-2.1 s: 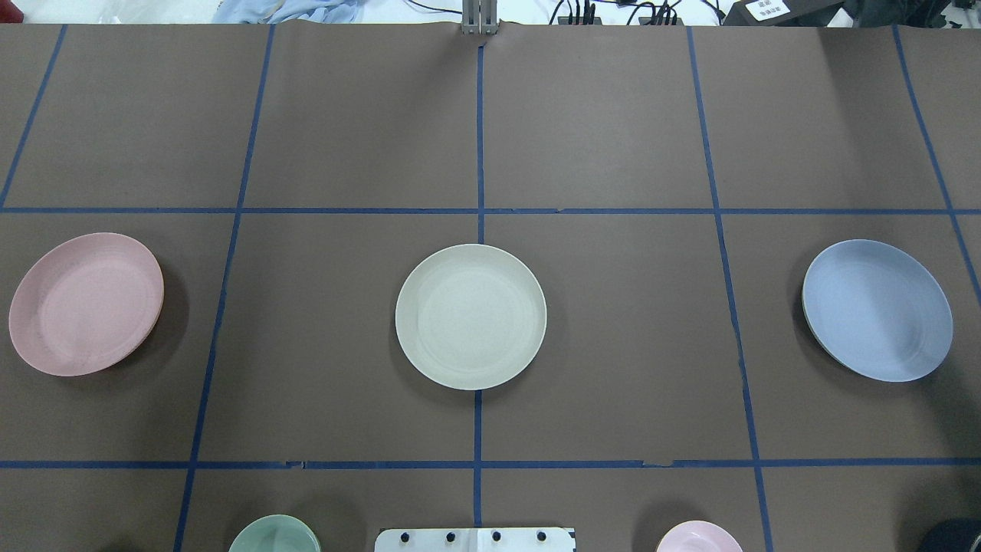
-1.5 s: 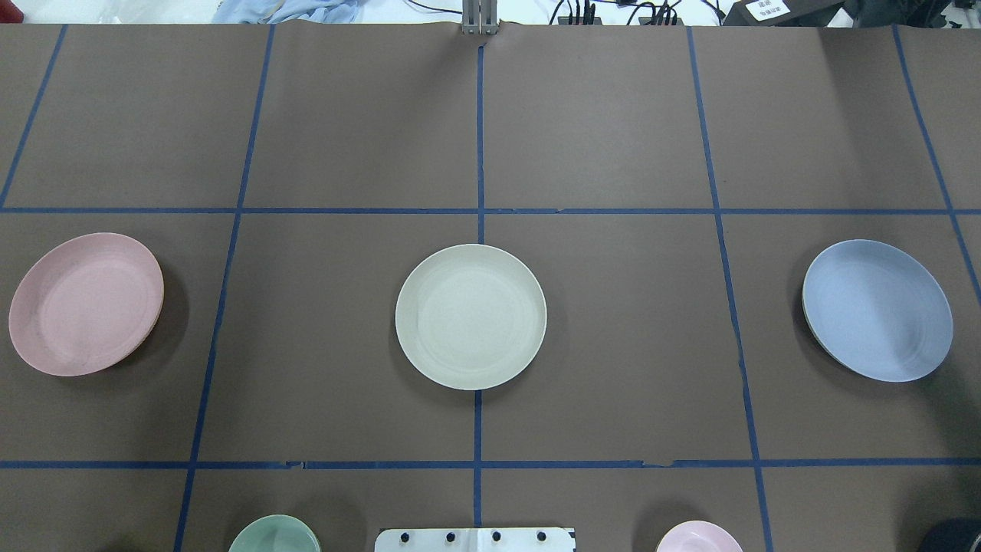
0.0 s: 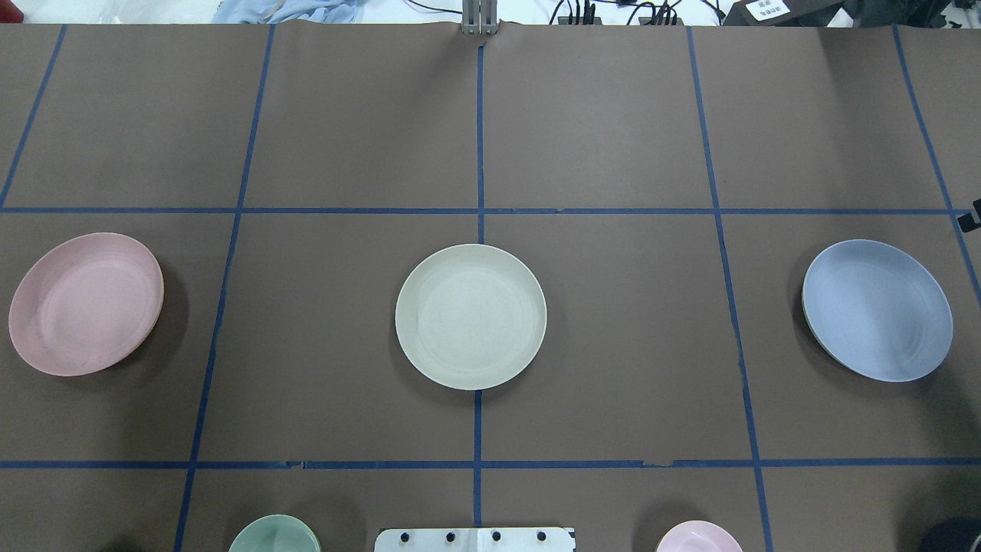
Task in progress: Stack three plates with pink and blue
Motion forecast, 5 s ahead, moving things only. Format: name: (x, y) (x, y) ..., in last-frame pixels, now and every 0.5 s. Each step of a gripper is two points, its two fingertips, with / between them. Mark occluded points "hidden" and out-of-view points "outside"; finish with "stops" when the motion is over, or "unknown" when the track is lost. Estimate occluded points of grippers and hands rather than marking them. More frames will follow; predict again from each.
pink plate: (86, 304) (86, 304) (86, 304) (87, 304) (92, 306) (118, 288) (165, 252) (274, 265) (396, 290) (453, 304) (459, 309)
robot's left gripper: outside outside/(22, 266) outside/(29, 283) outside/(36, 289) (20, 290)/(45, 297) (50, 288)/(53, 289) (115, 242)/(118, 241) (285, 267)/(287, 266) (370, 301)/(373, 301) (391, 310)/(393, 309) (384, 311)/(411, 307)

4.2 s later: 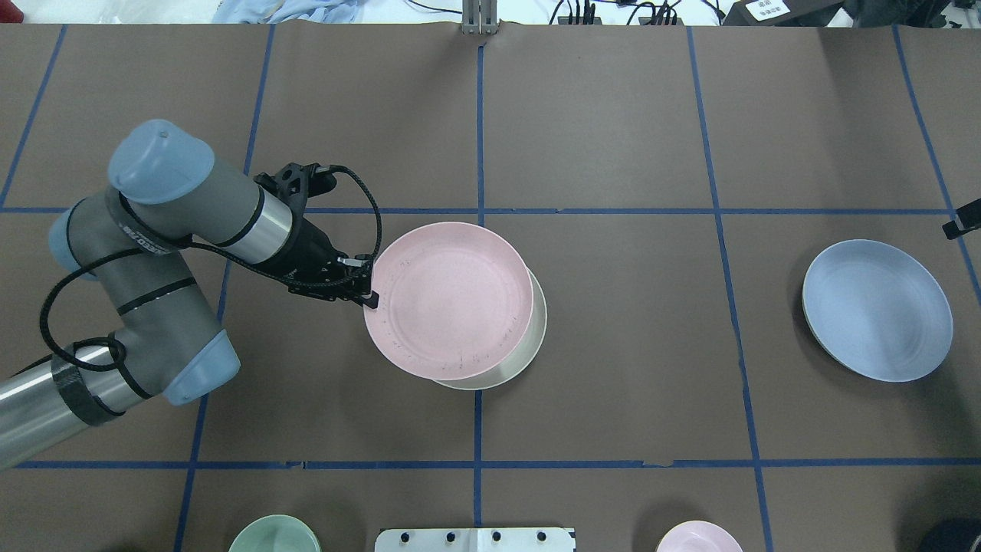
pink plate: (449, 301) (456, 306) (462, 311) stops
blue plate: (877, 310) (877, 310) (877, 310) (877, 310) (877, 310) (877, 310) (847, 290) (801, 248) (600, 242) (517, 276) (466, 310)
robot's left gripper: (383, 308)/(385, 308) (393, 310)/(397, 310) (377, 309)/(418, 303) (377, 298)/(418, 289) (376, 295)/(418, 285) (377, 293)/(419, 282) (378, 293)/(420, 281) (371, 287)/(413, 274) (315, 256)/(356, 246) (283, 231)/(322, 221) (280, 230)/(320, 220)
robot's right gripper: (947, 234)/outside (946, 235)/outside (935, 242)/outside (913, 265)/(961, 258) (905, 278)/(950, 274) (911, 283)/(930, 282) (913, 277)/(915, 277) (843, 243)/(845, 244) (663, 254)/(666, 256) (561, 316)/(564, 317) (536, 332)/(539, 333)

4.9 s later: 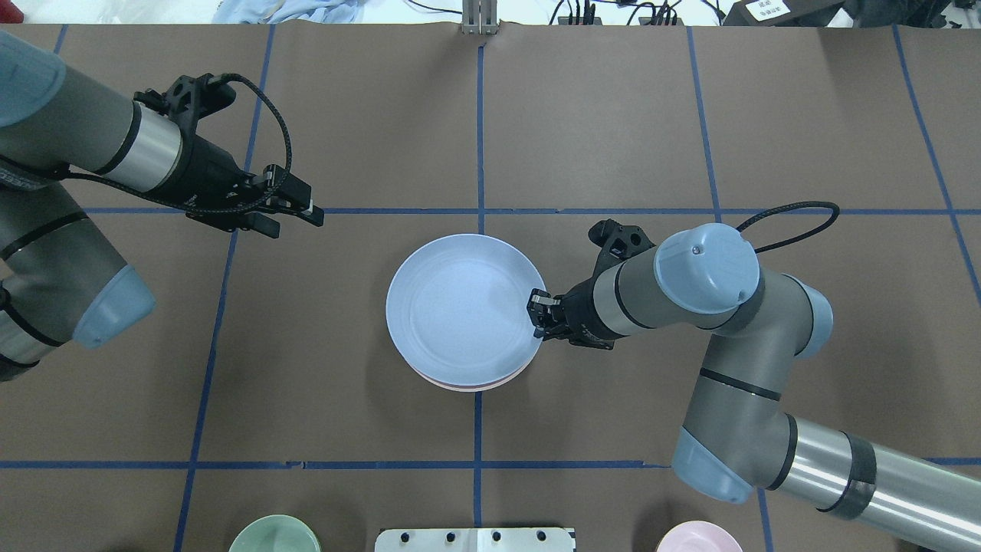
robot's left gripper: (280, 230)/(320, 220) (280, 231)/(320, 220) (272, 225)/(312, 215) (210, 225)/(250, 226) (66, 202)/(105, 223) outside/(2, 206) outside outside stops
robot's right gripper: (539, 331)/(542, 333) (533, 328)/(544, 333) (563, 295)/(611, 320) (698, 268)/(751, 285) (859, 231)/(912, 239) outside outside outside outside stops

